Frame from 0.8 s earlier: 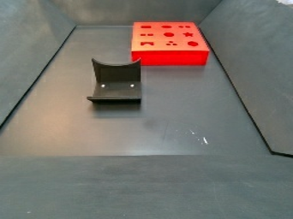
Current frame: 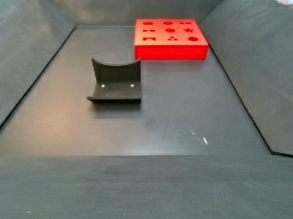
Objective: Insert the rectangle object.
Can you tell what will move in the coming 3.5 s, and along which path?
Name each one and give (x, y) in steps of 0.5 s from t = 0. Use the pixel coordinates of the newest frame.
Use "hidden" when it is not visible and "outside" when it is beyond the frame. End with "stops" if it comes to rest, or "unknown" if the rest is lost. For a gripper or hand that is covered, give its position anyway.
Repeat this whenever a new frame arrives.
blue rectangular peg: hidden (152, 6) (149, 8) (147, 9) (146, 9) (148, 11) stops

